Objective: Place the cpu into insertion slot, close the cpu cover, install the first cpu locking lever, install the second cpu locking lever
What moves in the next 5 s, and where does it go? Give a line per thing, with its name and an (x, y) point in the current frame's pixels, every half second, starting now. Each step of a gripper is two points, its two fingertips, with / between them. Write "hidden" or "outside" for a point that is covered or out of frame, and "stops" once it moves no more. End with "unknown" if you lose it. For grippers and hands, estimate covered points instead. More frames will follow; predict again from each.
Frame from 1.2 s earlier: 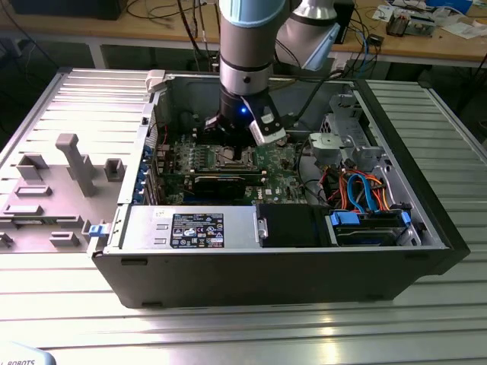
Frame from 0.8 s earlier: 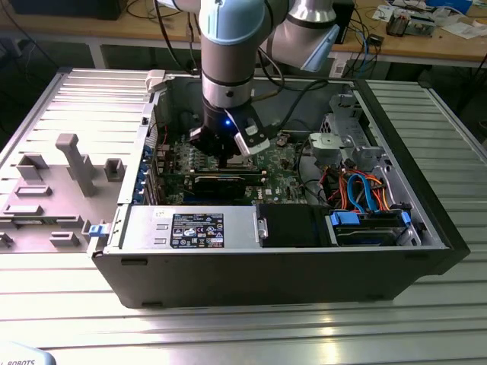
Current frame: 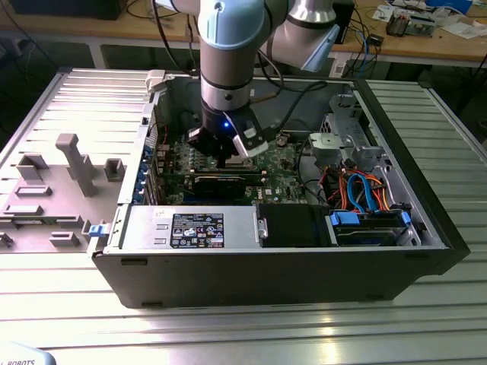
gripper: (222, 164)/(221, 164) (221, 166)/(221, 166) (219, 166)/(219, 166) (218, 168)/(217, 168) (217, 168)/(216, 168) (215, 169)/(215, 169) (215, 169)/(215, 169) (215, 169)/(215, 169) (214, 168)/(214, 168) stops

